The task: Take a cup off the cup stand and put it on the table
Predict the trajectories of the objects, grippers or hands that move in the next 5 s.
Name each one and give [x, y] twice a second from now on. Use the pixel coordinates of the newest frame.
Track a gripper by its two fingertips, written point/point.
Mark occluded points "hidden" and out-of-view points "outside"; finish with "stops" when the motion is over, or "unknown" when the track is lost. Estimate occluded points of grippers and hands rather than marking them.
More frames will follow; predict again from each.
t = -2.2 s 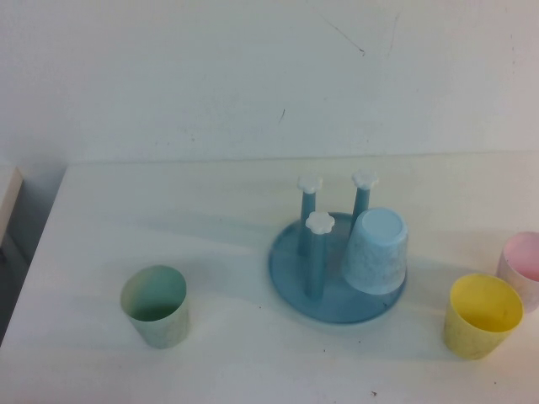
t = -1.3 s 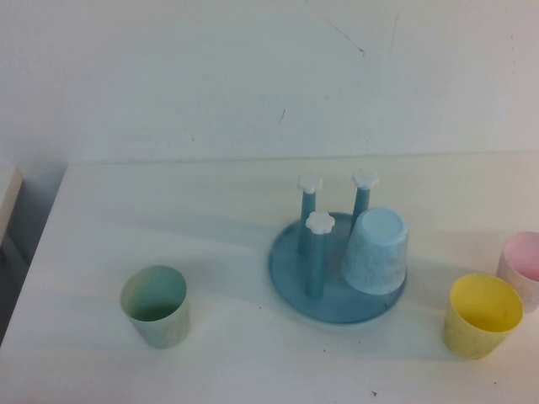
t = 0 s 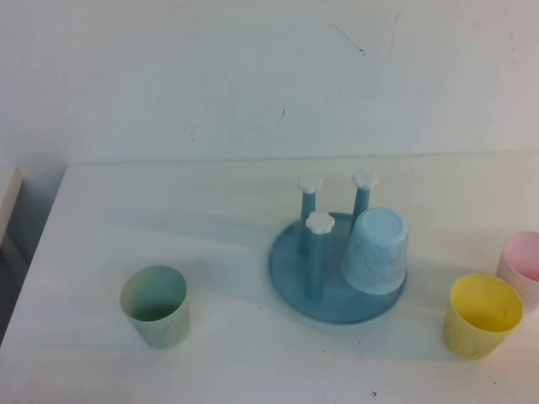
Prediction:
light blue cup: [376, 252] [376, 252] [376, 252] [376, 252] [376, 252] [376, 252] [376, 252] [376, 252] [376, 252] [376, 249] [438, 145]
robot's right gripper: outside outside outside outside [518, 222]/[518, 222] [419, 217]/[419, 216] [394, 246]/[414, 204] [371, 249]/[390, 207] [371, 270]/[387, 230] [371, 265]/[387, 231] [424, 155]/[456, 109]

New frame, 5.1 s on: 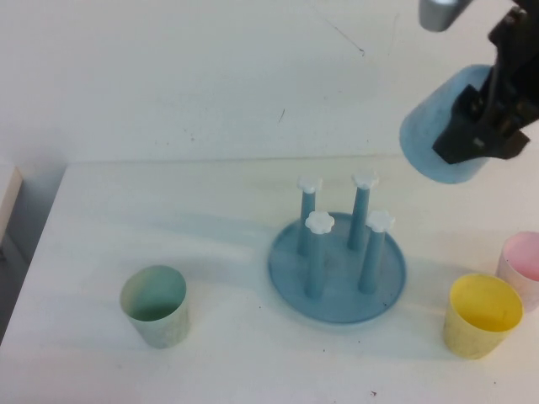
light blue cup: [451, 125] [402, 280] [379, 197] [384, 170] [385, 167] [383, 168] [380, 170] [378, 171] [376, 172] [378, 167] [383, 157]
robot's left gripper: outside outside outside outside outside [64, 402]/[64, 402] [156, 340]/[157, 340] [196, 204]/[211, 212] [304, 182]/[318, 197] [388, 170]/[403, 188] [408, 174]/[410, 176]
robot's right gripper: [443, 148]/[480, 104] [398, 284]/[418, 281] [378, 168]/[381, 213] [384, 139]/[381, 199] [384, 137]/[382, 195] [384, 138]/[382, 194] [384, 139]/[382, 193] [376, 141]/[374, 200] [376, 142]/[374, 199] [376, 141]/[374, 195] [379, 134]/[377, 183]

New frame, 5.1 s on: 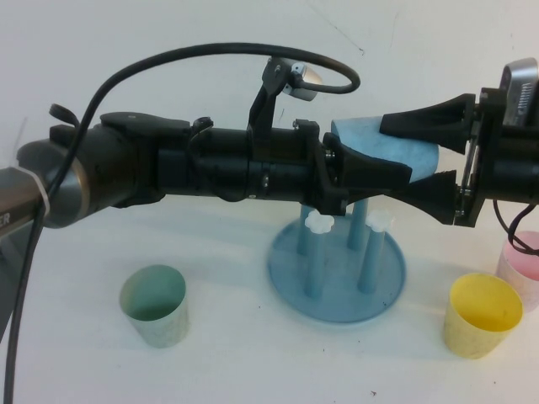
light blue cup: [384, 155] [385, 153] [386, 150] [376, 160] [314, 202] [240, 279] [218, 328] [221, 334] [223, 335] stops
robot's left gripper: [408, 174]/[411, 176] [409, 175]/[411, 178] [408, 174]/[411, 176] [409, 175]/[411, 176] [330, 219]/[332, 221] [230, 322]/[231, 325] [224, 370]/[225, 372] [228, 357]/[234, 376] [270, 267]/[283, 284] [249, 221]/[249, 221] [157, 345]/[158, 346]
robot's right gripper: [379, 134]/[377, 183] [379, 135]/[377, 181] [379, 136]/[378, 170] [376, 147]/[378, 175] [409, 145]/[413, 171] [409, 172]/[416, 186] [408, 175]/[416, 188] [408, 178]/[416, 190] [408, 197]/[417, 205] [409, 201]/[417, 207] [391, 202]/[391, 202]

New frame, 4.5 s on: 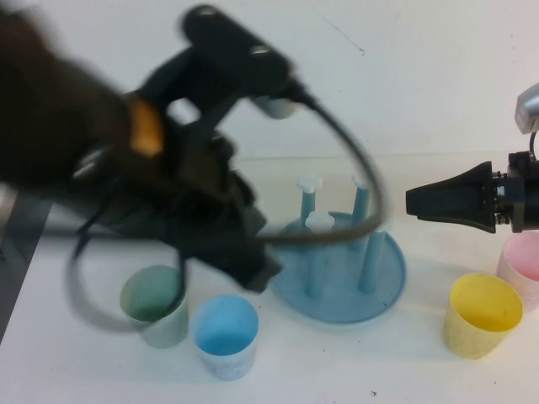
robot's left gripper: [249, 221]/[249, 221] [157, 345]/[158, 346] [130, 394]/[130, 394] outside outside outside outside outside outside [57, 388]/[58, 388] outside
robot's right gripper: [409, 201]/[417, 207] [391, 202]/[391, 202] [348, 191]/[348, 191] [416, 147]/[416, 147] outside outside stops

